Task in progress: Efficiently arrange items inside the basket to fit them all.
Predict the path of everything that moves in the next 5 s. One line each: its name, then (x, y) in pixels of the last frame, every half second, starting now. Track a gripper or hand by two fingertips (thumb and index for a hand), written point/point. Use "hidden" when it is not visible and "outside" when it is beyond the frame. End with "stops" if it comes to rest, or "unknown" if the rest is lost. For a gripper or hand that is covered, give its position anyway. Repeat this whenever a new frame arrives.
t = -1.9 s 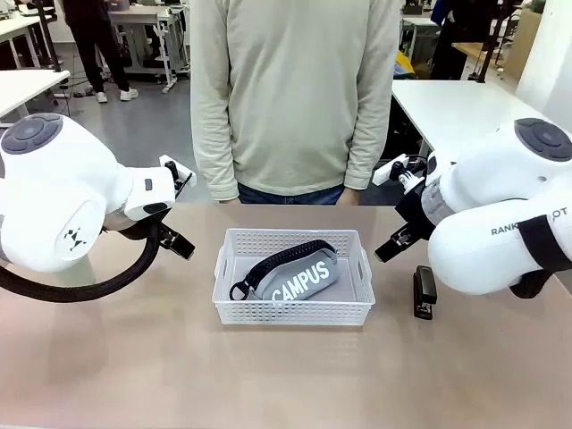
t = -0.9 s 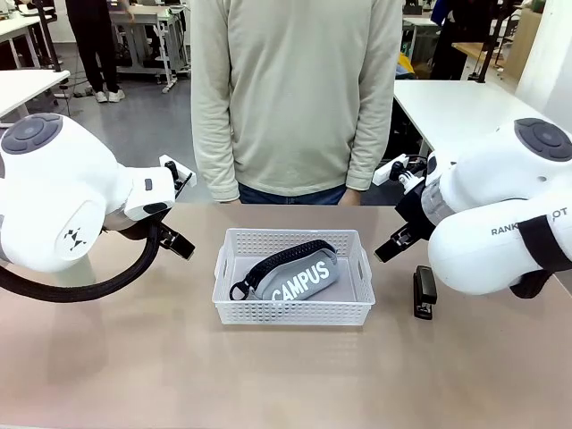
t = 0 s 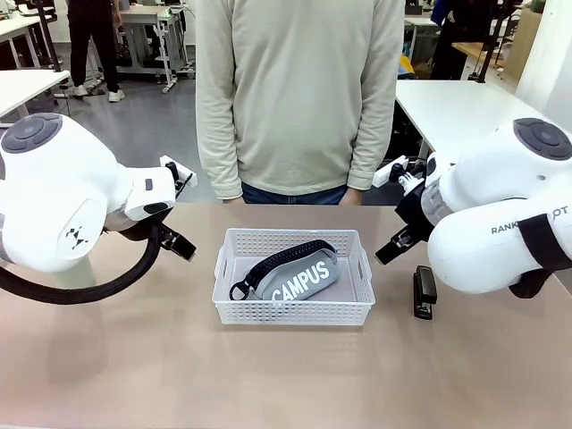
gray CAMPUS pencil case: (292, 273) (292, 273) (292, 273) (293, 260) (329, 264) (337, 269) stops
hand on the left: (245, 219)/(238, 233) (252, 220)/(241, 237) (277, 234)/(241, 260) (280, 243)/(245, 266) (338, 252)/(325, 281) (336, 246)/(338, 275) (272, 188)/(272, 198) (228, 214)/(222, 229) (213, 218)/(207, 233) stops
hand on the right: (338, 214)/(344, 229) (331, 212)/(338, 229) (316, 220)/(327, 243) (308, 218)/(317, 234) (325, 214)/(341, 229) (330, 217)/(342, 230) (324, 189)/(327, 197) (326, 208)/(332, 224) (318, 206)/(324, 223) stops
robot's left gripper: (190, 259)/(159, 240) (178, 228)/(160, 223) outside outside outside stops
robot's right gripper: (408, 237)/(379, 257) (422, 238)/(399, 246) outside outside outside outside outside (560, 222)/(517, 211) (560, 242)/(514, 234) (554, 242)/(509, 236) (555, 250)/(510, 247)

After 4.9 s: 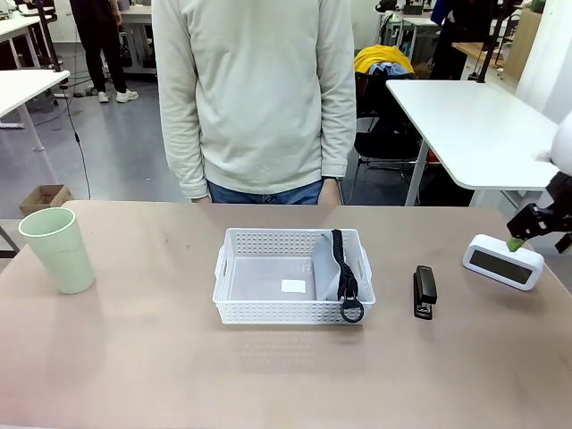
hand on the left: (214, 218)/(207, 233) (219, 218)/(213, 233) (233, 217)/(226, 232) (237, 215)/(230, 231) (240, 214)/(233, 230) stops
hand on the right: (318, 206)/(324, 223) (323, 208)/(330, 224) (332, 208)/(338, 224) (333, 208)/(340, 224) stops
robot's right gripper: (556, 250)/(511, 247) (542, 237)/(498, 235) (540, 236)/(496, 234) (535, 234)/(504, 246) (535, 218)/(520, 245) (536, 223)/(522, 249) (522, 236)/(508, 262) (507, 246)/(495, 270) (506, 250)/(495, 273) (504, 259)/(499, 270) (501, 262)/(499, 268)

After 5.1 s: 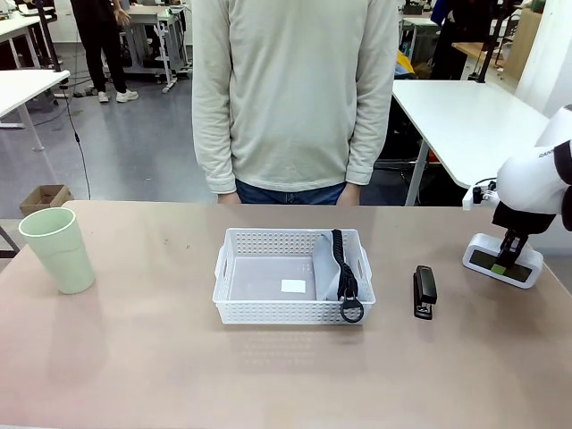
white digital clock: (503, 261) (506, 259) (538, 213) (534, 218) (472, 208) (374, 230) (335, 232) (296, 235) (278, 252) (273, 269) (273, 273)
robot's right gripper: (503, 258)/(497, 271) (508, 255)/(504, 267) (541, 213)/(532, 225) (539, 217)/(529, 228) (465, 212)/(449, 220) (304, 242)/(277, 250) (306, 236)/(280, 244) (300, 231)/(278, 240) (283, 252)/(265, 261) (279, 267)/(262, 277) (284, 268)/(265, 279)

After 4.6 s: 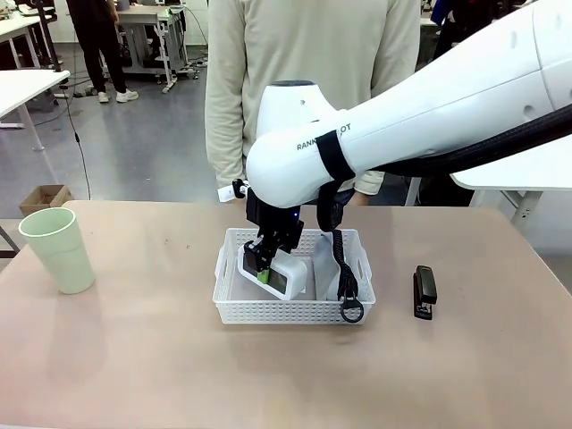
white digital clock: (273, 272) (273, 273) (273, 275) (273, 275) (273, 275) (273, 275) (290, 273) (307, 273) stops
hand on the left: (250, 214)/(243, 231) (250, 214)/(243, 230) (249, 214)/(242, 230) (242, 212)/(236, 228) (249, 175)/(244, 183) (260, 230)/(237, 260) (276, 246)/(266, 256) (290, 243)/(282, 255) (265, 235)/(257, 248) (240, 227)/(233, 241) (214, 219)/(208, 234)
hand on the right: (345, 214)/(351, 230) (343, 213)/(349, 229) (341, 212)/(347, 228) (333, 207)/(340, 223) (314, 166)/(320, 177) (275, 258)/(293, 282) (273, 271)/(282, 298) (287, 257)/(297, 280) (298, 242)/(307, 262) (310, 226)/(317, 245) (321, 211)/(327, 227)
robot's right gripper: (280, 269)/(263, 279) (286, 266)/(264, 279) (292, 251)/(261, 269) (303, 231)/(268, 235) (430, 219)/(431, 183) (535, 252)/outside (565, 267)/outside (565, 257)/outside (565, 257)/outside (566, 257)/outside (533, 254)/(545, 219)

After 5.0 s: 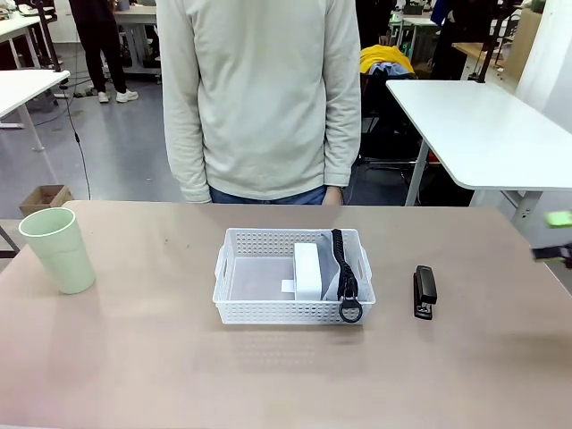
hand on the left: (214, 219)/(208, 234) (222, 220)/(215, 235) (229, 220)/(222, 235) (237, 221)/(230, 236) (247, 219)/(240, 234) stops
hand on the right: (321, 211)/(327, 227) (331, 212)/(337, 228) (341, 212)/(347, 228) (349, 213)/(355, 229) (349, 213)/(356, 229) (349, 214)/(355, 229) (350, 214)/(356, 229) (350, 214)/(356, 229) (348, 213)/(354, 229) stops
robot's right gripper: (533, 254)/(545, 219) (438, 262)/(400, 248) (485, 258)/(437, 265) (478, 263)/(430, 270) (485, 288)/(432, 279) (468, 270)/(419, 254) (467, 279)/(419, 263) (450, 300)/(405, 286) (452, 302)/(408, 289) (437, 303)/(416, 297) (433, 299)/(414, 293)

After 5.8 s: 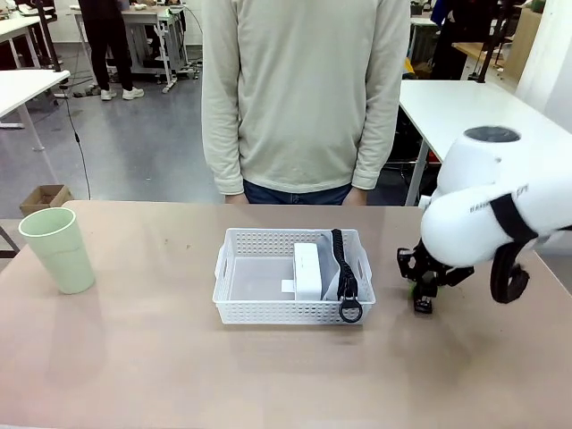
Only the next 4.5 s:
black stapler: (425, 287) (474, 249) (467, 256) (379, 241) (324, 240) (292, 250) (272, 267) (271, 285) (266, 287) (262, 287)
robot's right gripper: (431, 293)/(414, 289) (474, 250)/(453, 249) (471, 257)/(451, 256) (413, 223)/(393, 230) (278, 241)/(261, 251) (272, 242)/(256, 253) (273, 265)/(259, 274) (273, 287)/(260, 294) (274, 277)/(250, 290) (275, 273)/(246, 289)

